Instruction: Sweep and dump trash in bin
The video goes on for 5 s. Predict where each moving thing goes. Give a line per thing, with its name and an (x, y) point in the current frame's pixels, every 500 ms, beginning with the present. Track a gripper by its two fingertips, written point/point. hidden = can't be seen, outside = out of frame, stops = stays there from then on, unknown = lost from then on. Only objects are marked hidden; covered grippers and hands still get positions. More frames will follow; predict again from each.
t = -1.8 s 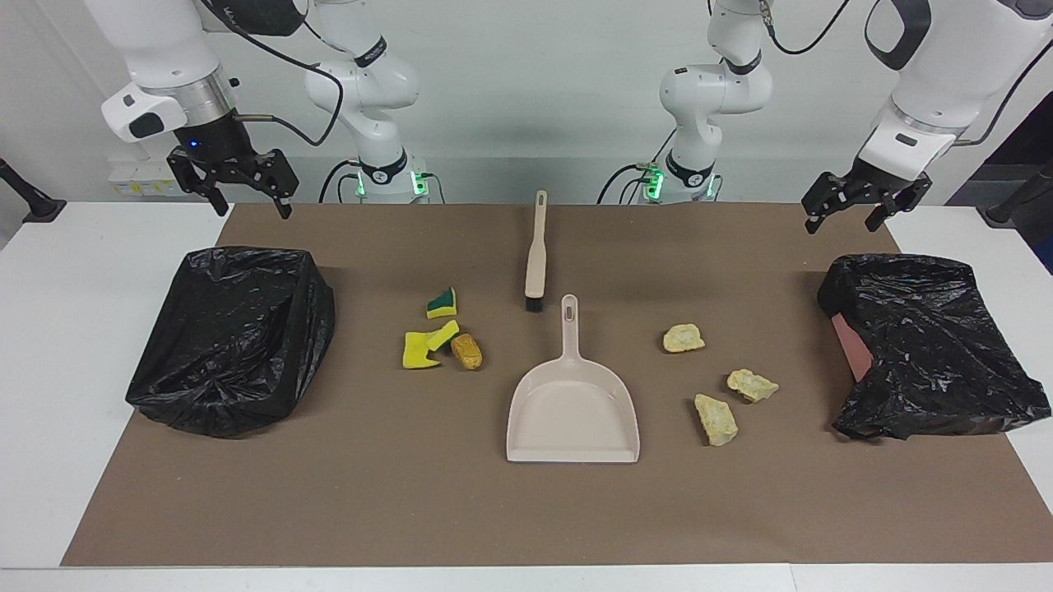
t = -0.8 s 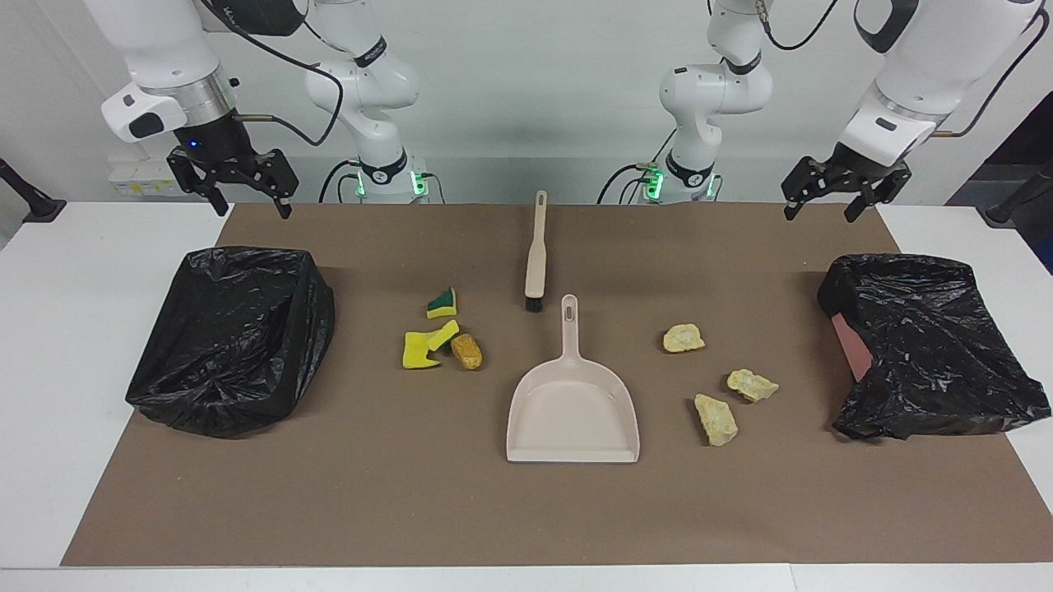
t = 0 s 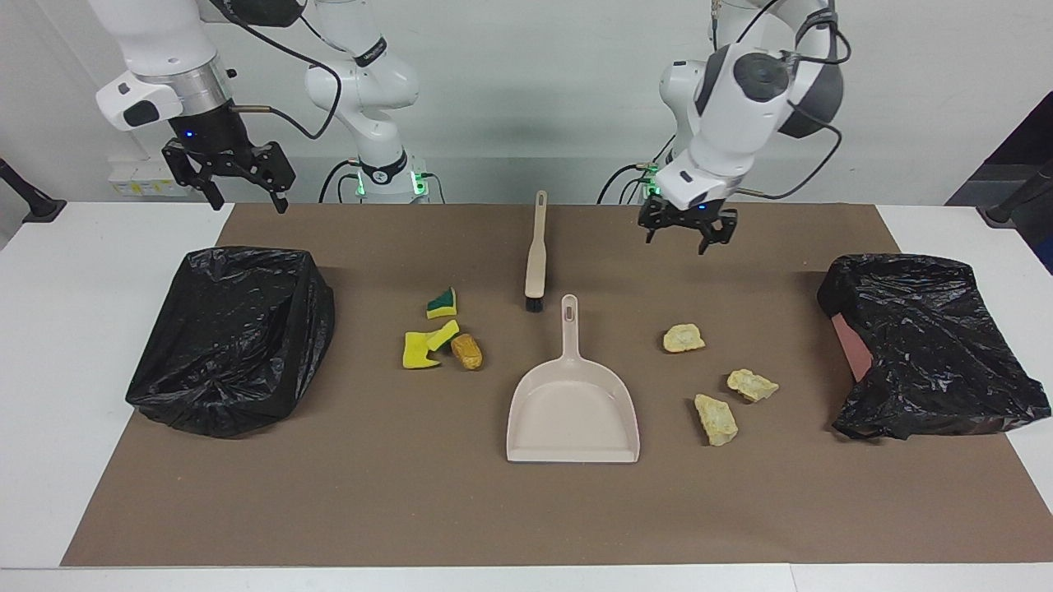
beige hand brush: (536, 257) (536, 257) (536, 257) (536, 257) (536, 257) (536, 257) (540, 259) (599, 265) (635, 270) (684, 287) (694, 294)
robot's left gripper: (643, 240)/(690, 251) (559, 230)/(600, 241) (529, 216)/(568, 227) (523, 215)/(560, 226) (516, 227)/(548, 234) (523, 227)/(550, 232) (547, 228)/(557, 230) (592, 225)/(604, 225) (637, 230)/(649, 230) (684, 246)/(697, 246) (664, 247)/(676, 249)
robot's right gripper: (221, 207)/(281, 209) (222, 207)/(281, 209) (220, 206)/(280, 208) (220, 205)/(280, 208) (224, 205)/(284, 207) (227, 205)/(287, 207) (236, 202)/(296, 203) (279, 216)/(338, 214) (333, 228)/(390, 228) (345, 235)/(401, 235) (345, 235)/(401, 235)

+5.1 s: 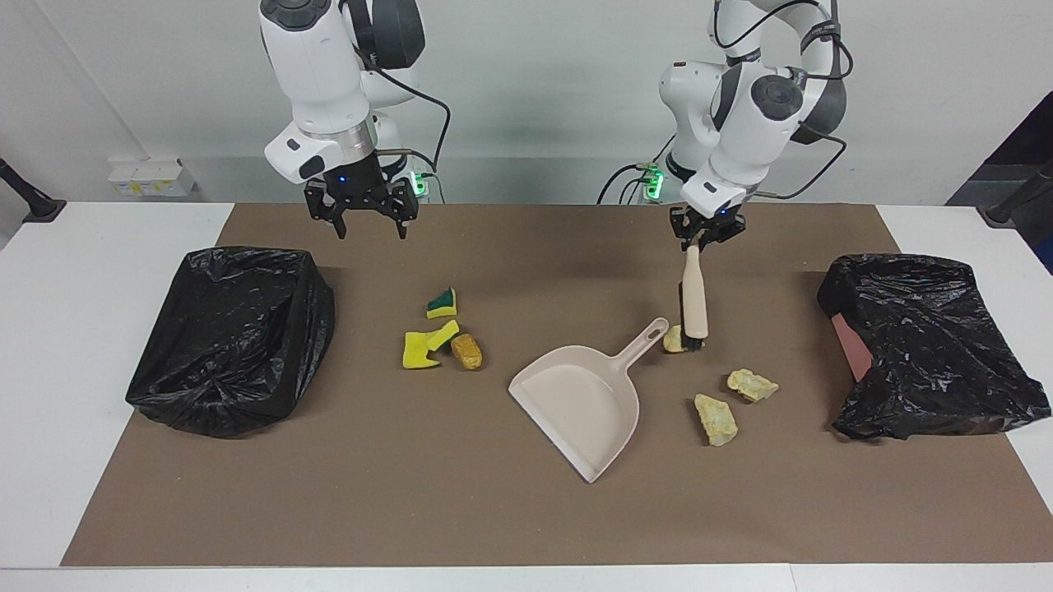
beige hand brush: (693, 294) (653, 281) (663, 285) (750, 315) (791, 348) (787, 363) (751, 362) (761, 369) (767, 382) (727, 379) (658, 346)
pale pink dustpan: (582, 401) (577, 395) (574, 391) (574, 391) (574, 391) (574, 391) (574, 391) (594, 389) (591, 367) (591, 340) (594, 331)
pale yellow food chunk: (752, 385) (752, 385) (752, 385) (752, 385) (752, 385) (751, 385) (718, 382) (710, 383) (709, 383) (686, 376) (626, 342)
large pale yellow food chunk: (716, 419) (716, 419) (716, 419) (716, 419) (716, 419) (716, 419) (716, 419) (716, 419) (716, 419) (686, 409) (619, 370)
robot's left gripper: (650, 242)/(661, 245) (610, 224)/(622, 228) (656, 242)/(669, 244) (736, 268)/(749, 268) (776, 294)/(789, 295) (766, 318)/(779, 319) (736, 316)/(748, 317) (752, 325)/(764, 326) (743, 341)/(756, 342) (703, 329)/(715, 332) (647, 290)/(657, 296)
robot's right gripper: (345, 235)/(401, 235) (345, 235)/(401, 236) (349, 237)/(404, 237) (447, 263)/(498, 264) (539, 296)/(585, 300) (551, 318)/(596, 321) (566, 322)/(581, 322) (546, 324)/(559, 317) (500, 311)/(507, 299) (525, 308)/(529, 296) (528, 310)/(533, 298)

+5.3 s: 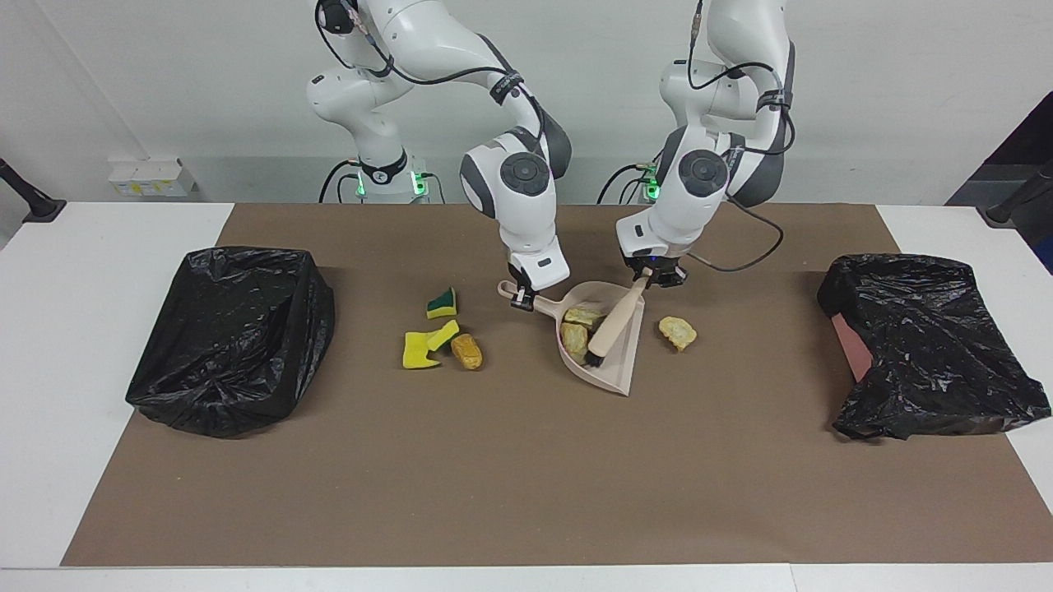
beige hand brush: (617, 321) (671, 327) (714, 330) (666, 319) (640, 314) (661, 313) (653, 290) (610, 271) (574, 252) stops
pale pink dustpan: (596, 332) (596, 332) (596, 332) (596, 332) (596, 332) (590, 332) (524, 327) (439, 317) (275, 293) (198, 279) (166, 262)
pale yellow food chunk: (676, 332) (676, 332) (674, 332) (642, 324) (609, 309) (604, 309) (549, 304) (471, 295) (318, 274) (271, 280) (271, 293)
pale yellow food chunk: (584, 316) (584, 317) (584, 319) (584, 319) (578, 322) (571, 321) (506, 312) (425, 301) (267, 279) (220, 271) (228, 282)
large pale yellow food chunk: (574, 340) (581, 345) (581, 345) (581, 345) (584, 352) (577, 351) (501, 346) (412, 335) (251, 314) (200, 302) (213, 310)
robot's left gripper: (636, 281)/(646, 287) (672, 282)/(684, 285) (705, 284)/(717, 285) (649, 276)/(660, 279) (635, 274)/(647, 276) (671, 269)/(682, 269) (626, 248)/(637, 247) (571, 223)/(581, 222) (555, 220)/(565, 220) (555, 231)/(580, 228) (598, 269)/(637, 264)
robot's right gripper: (528, 310)/(533, 298) (528, 310)/(533, 298) (528, 310)/(533, 298) (528, 310)/(532, 298) (528, 310)/(532, 298) (515, 306)/(521, 294) (446, 284)/(456, 272) (313, 259)/(326, 248) (166, 240)/(181, 228) (88, 219)/(103, 207) (73, 221)/(86, 208)

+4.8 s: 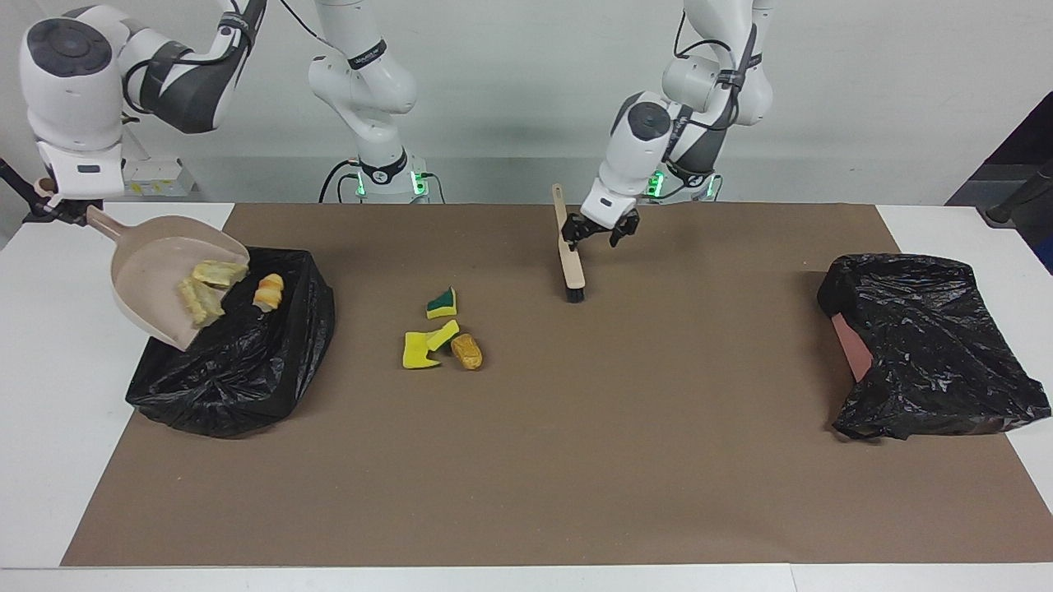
pale pink dustpan: (171, 275) (161, 249) (179, 232) (282, 260) (421, 328) (509, 370) (578, 401) (592, 403) (584, 400) stops
pale yellow food chunk: (219, 273) (238, 291) (245, 298) stops
large pale yellow food chunk: (199, 301) (229, 321) (239, 327) stops
robot's left gripper: (572, 251)/(609, 247) (643, 279)/(684, 277) (732, 284)/(778, 285) (788, 261)/(842, 261) (832, 251)/(885, 249) (809, 226)/(866, 227) (797, 219)/(854, 220) (801, 215)/(858, 217) (803, 227)/(860, 229) (807, 238)/(864, 239) (808, 238)/(865, 239)
robot's right gripper: (78, 221)/(92, 209) (68, 211)/(80, 198) (91, 150)/(108, 140) (240, 182)/(258, 176) (388, 242)/(406, 240) (493, 292)/(509, 291) (563, 325)/(579, 324) (579, 328)/(595, 327) (573, 328)/(588, 328) (560, 309)/(602, 309) (551, 239)/(595, 237)

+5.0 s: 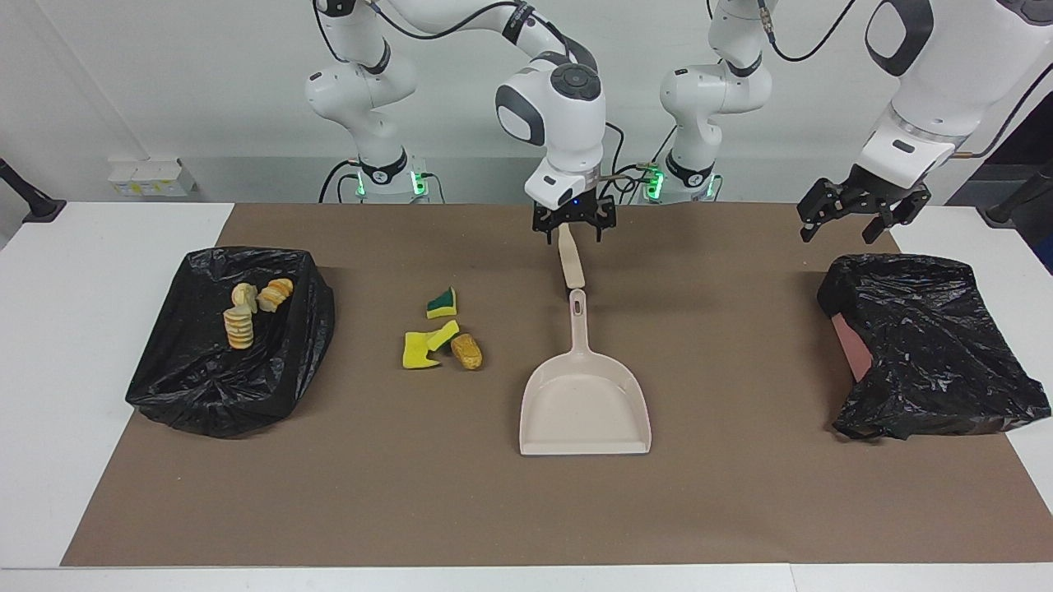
beige hand brush: (569, 250) (569, 250) (569, 250) (569, 250) (568, 251) (553, 256) (498, 269) (432, 293) (386, 315) (390, 322) (402, 319)
pale pink dustpan: (584, 400) (584, 400) (584, 400) (584, 400) (584, 400) (584, 400) (584, 400) (585, 401) (597, 406) (603, 398) (585, 373)
robot's left gripper: (808, 238)/(865, 239) (794, 246)/(852, 249) (714, 282)/(770, 287) (624, 321)/(674, 326) (574, 326)/(621, 330) (566, 326)/(612, 329) (564, 329)/(599, 331) (575, 331)/(589, 332) (594, 336)/(609, 338) (626, 326)/(641, 332) (634, 319)/(645, 329)
robot's right gripper: (551, 241)/(596, 238) (542, 206)/(582, 204) (541, 210)/(579, 207) (546, 215)/(578, 211) (558, 217)/(568, 216) (545, 219)/(555, 217) (497, 222)/(509, 221) (429, 247)/(441, 248) (370, 266)/(383, 266) (383, 272)/(395, 272) (397, 269)/(409, 269)

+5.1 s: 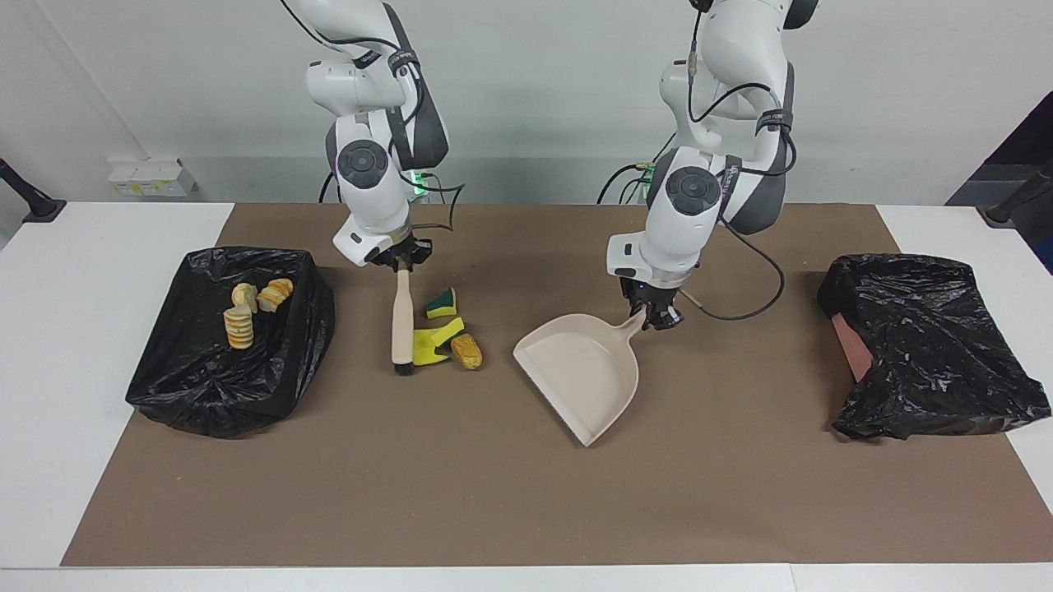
beige hand brush: (403, 319) (430, 317) (478, 310) (511, 295) (486, 276) (470, 275) (491, 274) (506, 273) (504, 262) (523, 247) (543, 252)
pale pink dustpan: (582, 370) (562, 334) (551, 317) (553, 319) (554, 322) (555, 320) (549, 313) (550, 315) (575, 330) (626, 343) (699, 334)
green and yellow sponge piece: (443, 304) (453, 301) (490, 288) (502, 294) (495, 290) (495, 292) (518, 287) (533, 290) (555, 304) (601, 315) (666, 303)
yellow sponge piece: (426, 347) (454, 341) (507, 332) (541, 326) (546, 328) (545, 327) (540, 318) (544, 321) (568, 337) (621, 350) (691, 340)
yellow sponge piece: (449, 332) (475, 322) (526, 307) (547, 302) (551, 304) (552, 302) (559, 299) (565, 303) (591, 317) (642, 328) (711, 317)
golden brown nugget: (466, 350) (482, 351) (526, 346) (544, 353) (550, 358) (547, 355) (535, 346) (538, 348) (567, 366) (628, 384) (704, 378)
robot's left gripper: (635, 317)/(645, 328) (621, 298)/(627, 310) (613, 285)/(618, 296) (612, 288)/(617, 300) (614, 290)/(619, 302) (624, 299)/(629, 311) (607, 291)/(610, 302) (612, 294)/(614, 306) (641, 308)/(645, 321) (698, 318)/(705, 331) (784, 301)/(793, 315)
robot's right gripper: (398, 269)/(409, 269) (421, 268)/(432, 267) (467, 263)/(478, 261) (503, 249)/(514, 246) (476, 227)/(487, 225) (447, 230)/(458, 228) (478, 228)/(489, 226) (501, 225)/(511, 223) (499, 215)/(511, 215) (515, 203)/(526, 203) (536, 211)/(546, 211)

